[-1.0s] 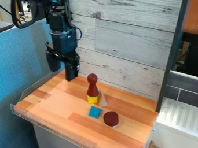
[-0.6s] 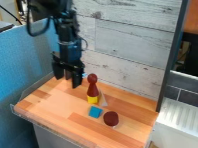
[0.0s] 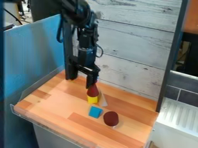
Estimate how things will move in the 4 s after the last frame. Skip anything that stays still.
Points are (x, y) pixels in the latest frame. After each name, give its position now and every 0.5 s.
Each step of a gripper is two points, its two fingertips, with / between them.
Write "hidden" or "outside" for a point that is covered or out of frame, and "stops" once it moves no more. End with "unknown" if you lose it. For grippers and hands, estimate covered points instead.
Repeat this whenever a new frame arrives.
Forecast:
dark red wooden pawn: (93, 86) (93, 86) (93, 84) (93, 85) (96, 99) (102, 120) (111, 130) (115, 136) (114, 140)
black robot gripper: (72, 79)/(88, 88) (80, 81)/(93, 87) (86, 78)/(97, 82) (85, 78)/(96, 83) (88, 91)/(99, 97) (94, 110)/(105, 119) (104, 120)/(114, 132) (108, 126)/(118, 138) (101, 115)/(116, 128)

